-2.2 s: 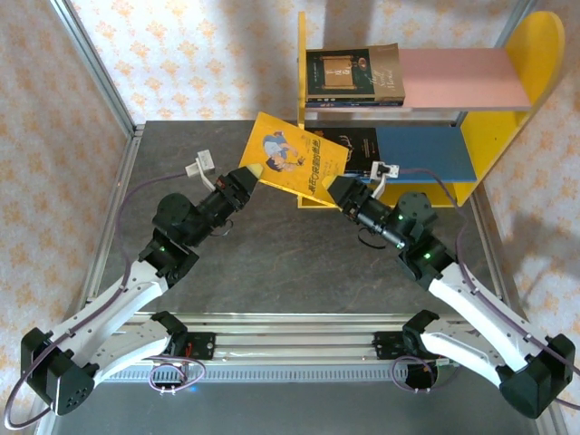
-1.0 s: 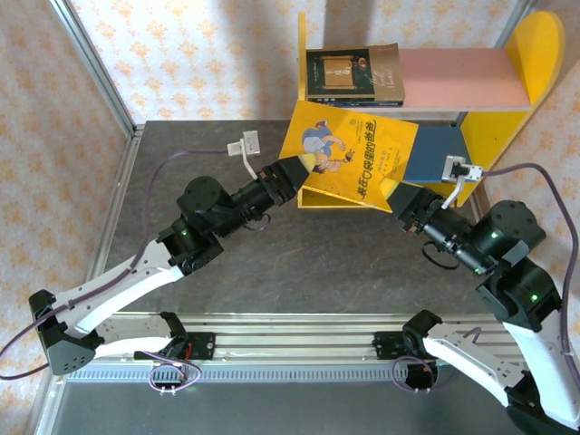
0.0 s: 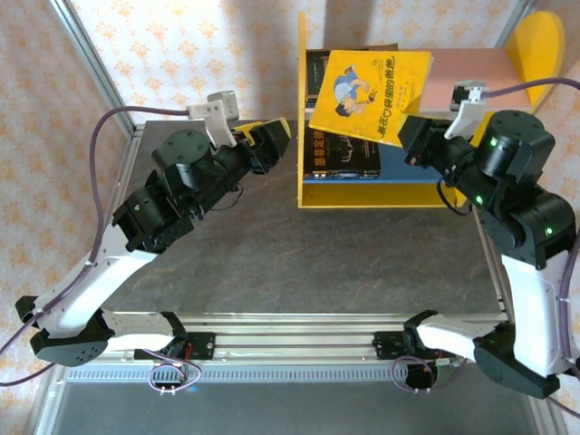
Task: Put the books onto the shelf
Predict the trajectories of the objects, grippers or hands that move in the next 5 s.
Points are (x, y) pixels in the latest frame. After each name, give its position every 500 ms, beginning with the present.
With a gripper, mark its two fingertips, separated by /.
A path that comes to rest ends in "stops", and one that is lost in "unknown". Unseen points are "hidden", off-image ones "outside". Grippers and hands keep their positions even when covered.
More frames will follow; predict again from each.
yellow book: (371, 94) (383, 56) (392, 25) (376, 43) (369, 56) (365, 66) (363, 71) (363, 71) (363, 71) stops
robot's left gripper: (263, 123)/(283, 121) (231, 117)/(251, 112) (228, 121)/(247, 115) (222, 119)/(242, 112) (221, 119)/(241, 111) (219, 117)/(237, 108) (221, 121)/(239, 111) (218, 121)/(235, 112) (217, 122)/(234, 113) (223, 123)/(239, 115) (227, 124)/(244, 116)
robot's right gripper: (403, 117)/(406, 117) (438, 64)/(440, 65) (426, 44)/(427, 46) (414, 56)/(415, 58) (405, 69)/(406, 70) (400, 79)/(402, 82) (402, 75)/(410, 84) (403, 76)/(412, 83) (409, 78)/(414, 81) (409, 78)/(412, 80) (407, 77)/(409, 79)

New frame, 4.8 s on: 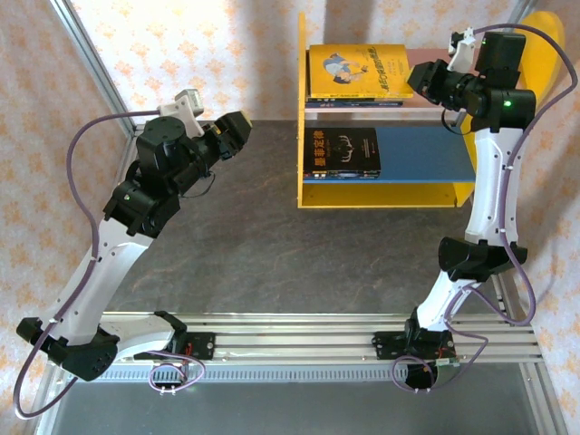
robot's left gripper: (228, 125)/(244, 116) (227, 123)/(243, 114) (226, 123)/(243, 115) (226, 123)/(243, 115) (226, 123)/(243, 115) (226, 124)/(243, 117) (212, 125)/(238, 120) (212, 109)/(250, 105) (216, 128)/(253, 125) (181, 166)/(217, 161) (162, 189)/(196, 184)
robot's right gripper: (407, 77)/(410, 79) (404, 76)/(407, 78) (402, 76)/(404, 78) (402, 76)/(404, 77) (402, 77)/(404, 78) (398, 71)/(408, 76) (409, 99)/(428, 107) (396, 168)/(428, 175) (407, 177)/(442, 188) (406, 192)/(440, 202) (411, 200)/(445, 211)

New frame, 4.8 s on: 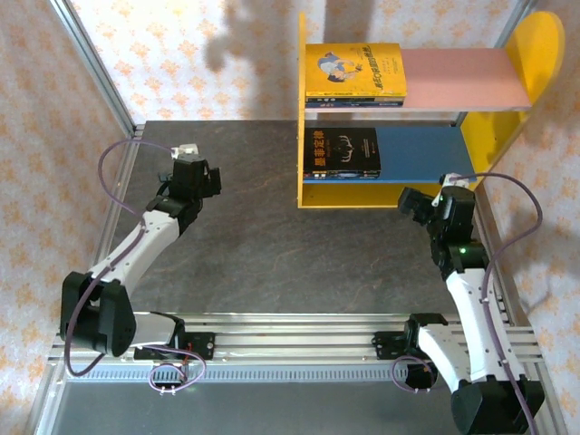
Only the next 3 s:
robot's left gripper: (172, 175)/(207, 172) (157, 204)/(189, 197) (163, 211)/(195, 204) (163, 206)/(194, 199) stops
robot's right gripper: (411, 192)/(445, 203) (411, 201)/(444, 212) (411, 201)/(444, 212) (405, 206)/(437, 216) (392, 204)/(422, 211) (387, 200)/(416, 205) (387, 200)/(416, 205)

